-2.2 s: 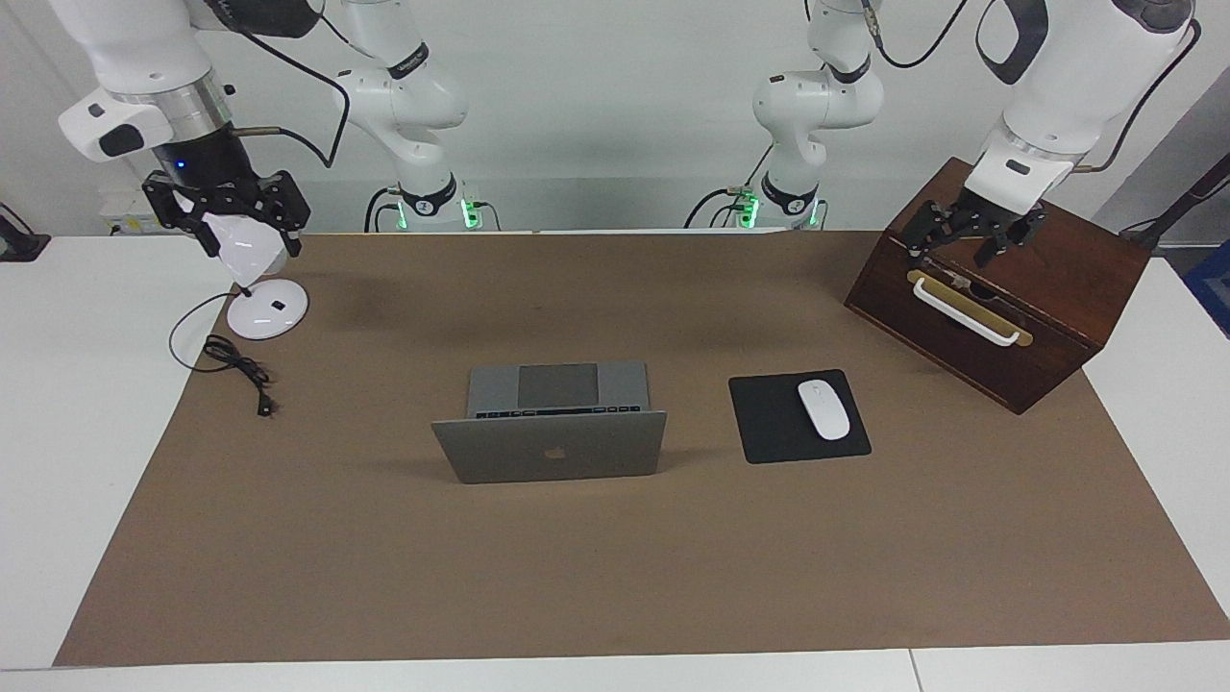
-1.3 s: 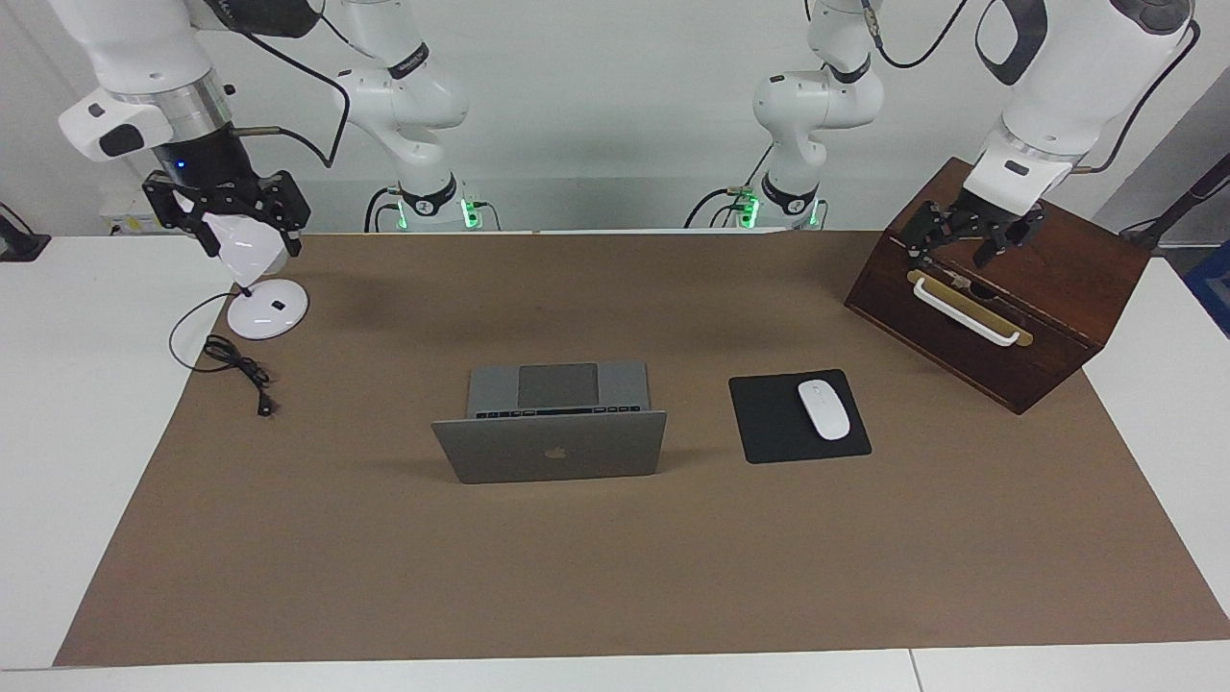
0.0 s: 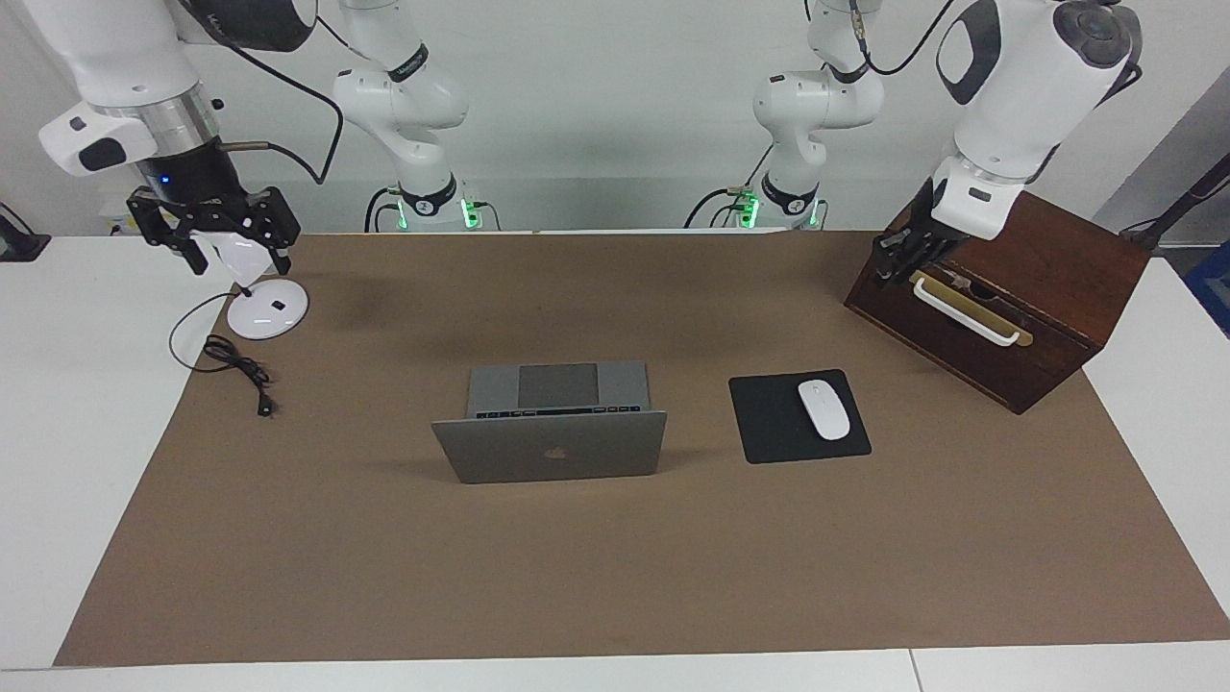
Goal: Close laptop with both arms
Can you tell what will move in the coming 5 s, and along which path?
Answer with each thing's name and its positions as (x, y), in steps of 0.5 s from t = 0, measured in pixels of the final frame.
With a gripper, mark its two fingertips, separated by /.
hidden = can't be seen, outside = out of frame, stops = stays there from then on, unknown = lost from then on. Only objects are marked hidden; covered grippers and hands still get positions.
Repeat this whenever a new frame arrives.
robot's left gripper: (881, 283)/(902, 278) (826, 301)/(826, 301) (771, 301)/(772, 301) (740, 310)/(741, 310) (714, 338)/(714, 338) (687, 351)/(687, 350) (663, 362)/(663, 361) (641, 366)/(641, 366) (633, 370)/(633, 370) stops
robot's right gripper: (206, 270)/(283, 270) (187, 327)/(267, 327) (192, 412)/(267, 410) (292, 471)/(306, 471) (367, 466)/(368, 466) (442, 471)/(442, 471) (488, 461)/(489, 461) (530, 456)/(530, 456) (548, 468)/(549, 468) (553, 467)/(553, 467) (564, 460)/(565, 460)

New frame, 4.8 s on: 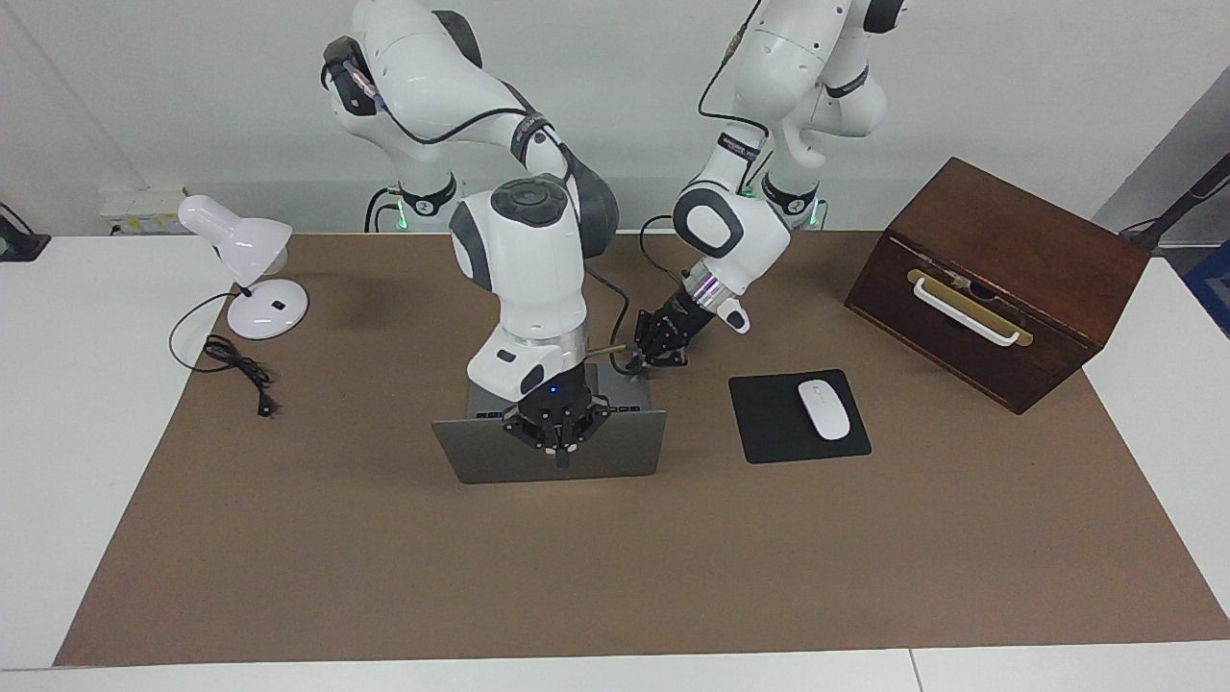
robot's right gripper: (560, 464)/(561, 463) (568, 455)/(569, 455) (572, 442)/(573, 441) (559, 434)/(560, 434) (555, 418)/(555, 418) (547, 413)/(547, 413) stops

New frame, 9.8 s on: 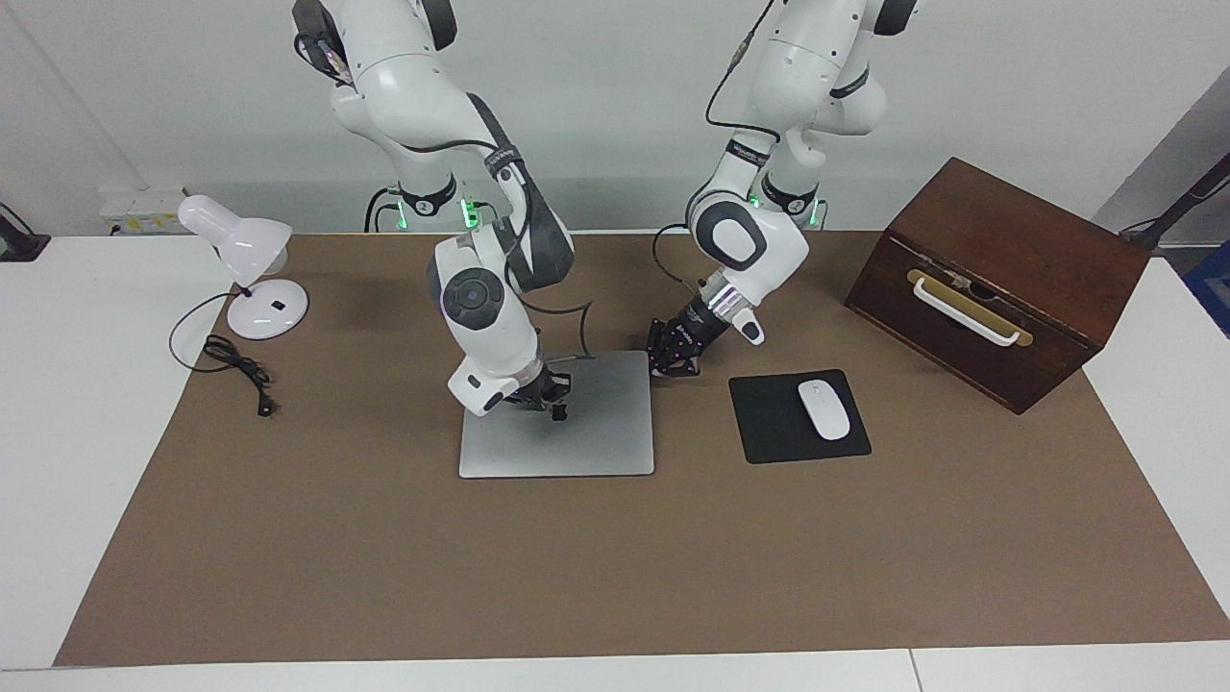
robot's left gripper: (643, 383)/(642, 382) (643, 383)/(642, 382) (643, 383)/(642, 382) (643, 383)/(642, 382) (652, 388)/(652, 388) (671, 400)/(670, 399) (688, 410)/(687, 410) (712, 424)/(712, 424) (779, 460)/(778, 460) (868, 483)/(868, 483) (910, 473)/(910, 472)
robot's right gripper: (540, 406)/(540, 406) (540, 407)/(540, 406) (540, 406)/(540, 406) (539, 406)/(540, 406) (538, 404)/(538, 404) (519, 399)/(520, 399) (479, 388)/(480, 388) (394, 366)/(394, 366) (329, 332)/(330, 332) (293, 298)/(315, 298) (241, 252)/(320, 252)

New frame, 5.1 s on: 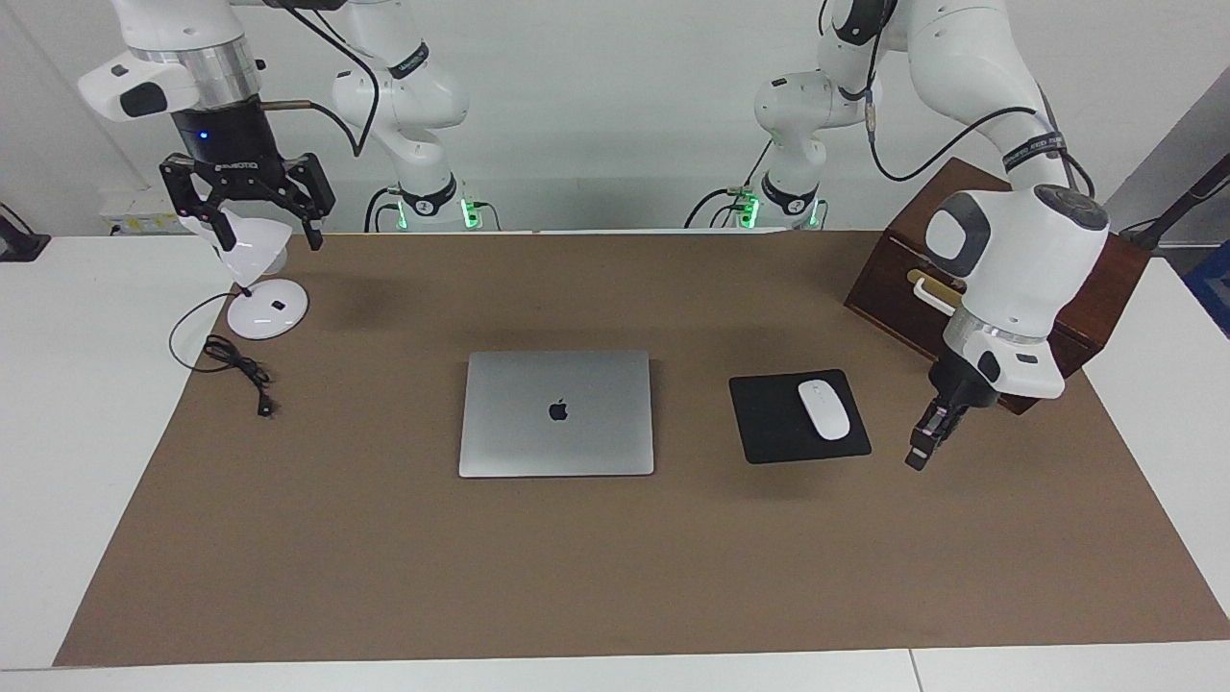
robot's left gripper: (917, 463)/(917, 463) (918, 354)/(919, 354) (911, 260)/(924, 255) (914, 246)/(947, 235) (906, 252)/(958, 235) (910, 262)/(964, 247) stops

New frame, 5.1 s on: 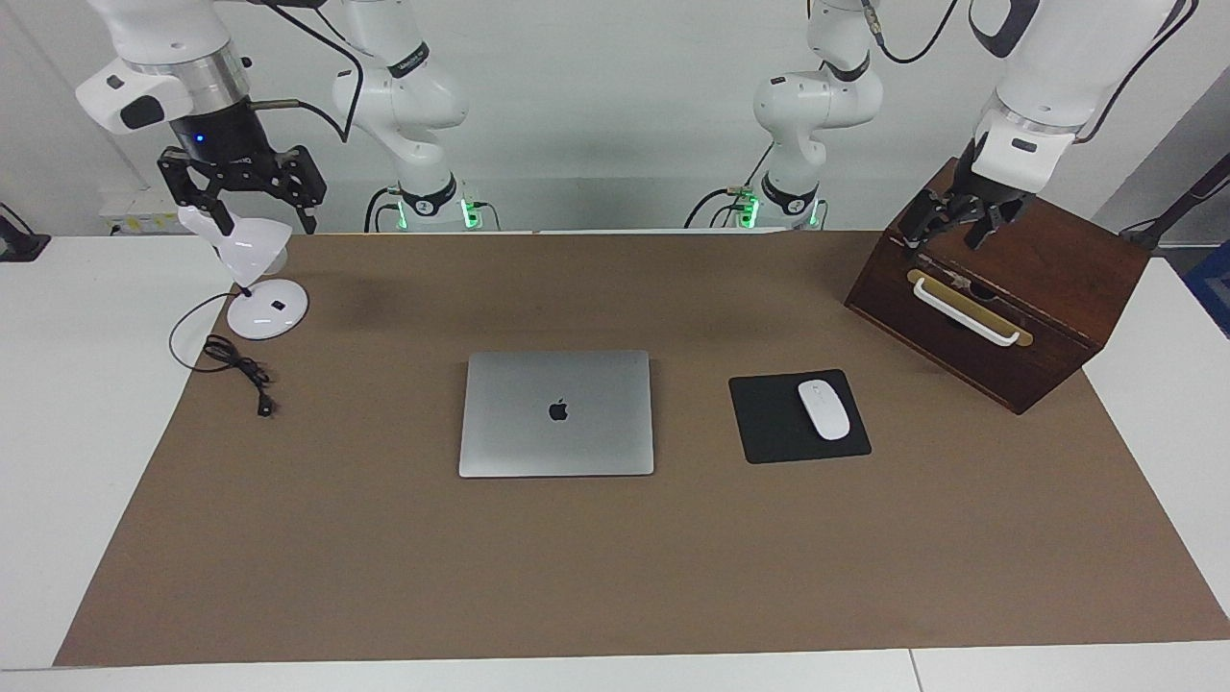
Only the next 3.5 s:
robot's right gripper: (232, 231)/(309, 231) (234, 230)/(310, 229) (235, 225)/(311, 225) (241, 219)/(315, 218) (246, 214)/(318, 213) (257, 220)/(327, 218) stops

